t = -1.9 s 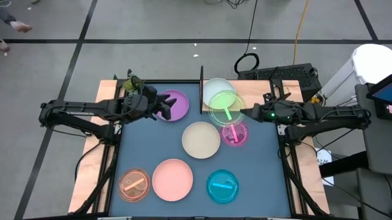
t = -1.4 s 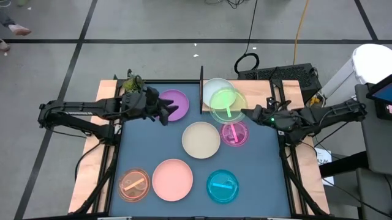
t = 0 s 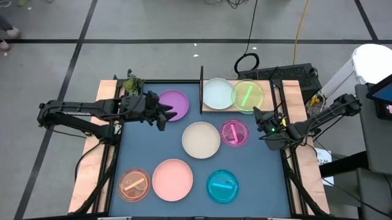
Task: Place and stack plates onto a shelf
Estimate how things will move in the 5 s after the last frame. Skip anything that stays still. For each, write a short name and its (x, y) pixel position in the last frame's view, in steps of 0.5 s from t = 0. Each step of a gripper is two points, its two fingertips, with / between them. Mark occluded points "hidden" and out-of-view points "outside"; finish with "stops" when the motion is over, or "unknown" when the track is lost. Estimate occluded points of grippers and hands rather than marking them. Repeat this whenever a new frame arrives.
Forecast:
translucent green plate: (247, 97) (254, 90) (255, 88) (255, 91) (255, 93) (256, 95) (256, 96) (252, 96) stops
robot's right gripper: (254, 107)/(254, 107) (258, 102)/(258, 102) (259, 99)/(259, 99) (260, 101)/(260, 101) (261, 102)/(261, 102) (262, 103)/(262, 103) (261, 104)/(262, 104) (259, 104)/(259, 105) (260, 103)/(260, 105) (258, 104)/(258, 104) (252, 94)/(252, 94)

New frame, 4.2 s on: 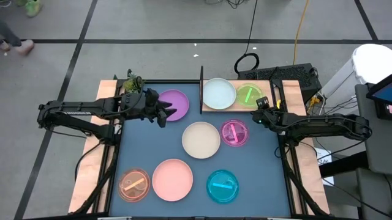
robot's right gripper: (260, 104)/(260, 104) (256, 104)/(256, 104) (252, 85)/(252, 85) (246, 85)/(246, 85) (244, 91)/(244, 91) (249, 94)/(249, 94) (251, 92)/(251, 92) (253, 97)/(253, 97) (253, 97)/(253, 97) (251, 85)/(251, 85) (243, 100)/(243, 100)

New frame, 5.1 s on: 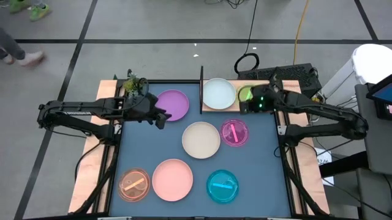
beige plate: (201, 140) (201, 140) (201, 140) (201, 140) (201, 140) (201, 140) (201, 140) (201, 140) (199, 139) (196, 137) (194, 129)
robot's left gripper: (166, 111)/(171, 115) (159, 123)/(166, 125) (162, 132)/(168, 134) (168, 138)/(179, 141) (175, 142)/(185, 143) (173, 140)/(184, 139) (178, 140)/(189, 138) (181, 139)/(187, 138) (185, 138)/(185, 138) (181, 134)/(181, 134) (176, 130)/(177, 130)
robot's right gripper: (241, 105)/(241, 105) (235, 126)/(235, 126) (235, 134)/(235, 134) (235, 141)/(235, 141) (237, 144)/(237, 144) (242, 143)/(242, 143) (245, 142)/(245, 142) (245, 141)/(245, 141) (245, 141)/(245, 141) (244, 139)/(244, 139) (241, 135)/(241, 135)

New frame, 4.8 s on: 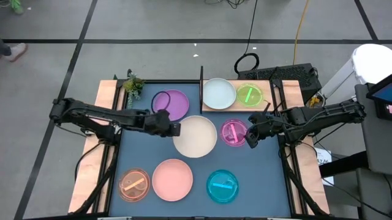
beige plate: (195, 136) (193, 119) (192, 102) (192, 84) (202, 81) (209, 82) (212, 77) (218, 80) (223, 93) (222, 91) (217, 69)
robot's left gripper: (178, 132)/(178, 132) (178, 121)/(178, 121) (176, 99)/(176, 99) (173, 85)/(174, 85) (184, 83)/(184, 83) (189, 83)/(189, 83) (191, 81)/(191, 81) (201, 84)/(202, 84) (206, 95)/(207, 95) (204, 91)/(204, 91) (194, 60)/(195, 60)
robot's right gripper: (244, 136)/(244, 136) (238, 134)/(238, 134) (241, 128)/(241, 128) (243, 118)/(243, 118) (242, 110)/(242, 110) (240, 95)/(241, 94) (237, 86)/(241, 81) (249, 80)/(253, 75) (246, 88)/(250, 83) (250, 86)/(254, 82) (252, 88)/(256, 83)

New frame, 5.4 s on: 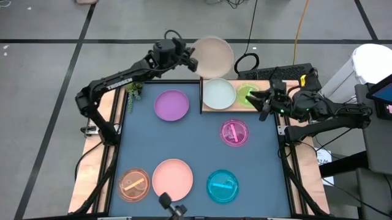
beige plate: (212, 57) (228, 71) (224, 83) (221, 87) (220, 88) (220, 90) (218, 92) stops
robot's left gripper: (194, 49)/(194, 49) (213, 61)/(214, 61) (212, 68)/(212, 69) (212, 72)/(212, 73) (211, 74)/(211, 74) (211, 75)/(212, 76) (210, 73)/(212, 76) (211, 70)/(214, 74) (198, 78)/(200, 81) (191, 86)/(193, 88) (193, 91)/(194, 94)
robot's right gripper: (246, 97)/(249, 93) (244, 101)/(247, 97) (244, 101)/(246, 97) (244, 102)/(246, 99) (244, 103)/(246, 99) (244, 103)/(246, 99) (244, 103)/(246, 98) (244, 104)/(247, 100) (244, 103)/(248, 99) (245, 101)/(249, 95) (244, 100)/(249, 95)

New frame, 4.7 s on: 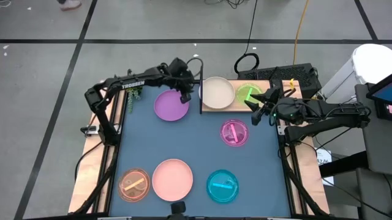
robot's left gripper: (192, 89)/(193, 92) (194, 92)/(194, 95) (195, 94)/(195, 97) (196, 95)/(196, 98) (199, 94)/(200, 97) (194, 91)/(195, 94) (192, 92)/(192, 94) (194, 100)/(194, 100) (194, 101)/(194, 101) (195, 104)/(195, 104) (195, 104)/(195, 104)
robot's right gripper: (245, 100)/(250, 95) (242, 99)/(247, 95) (240, 100)/(245, 95) (239, 102)/(244, 97) (239, 102)/(244, 97) (240, 96)/(244, 92) (232, 84)/(232, 84) (236, 88)/(236, 88) (244, 95)/(244, 95) (245, 97)/(245, 97) (247, 96)/(247, 96)

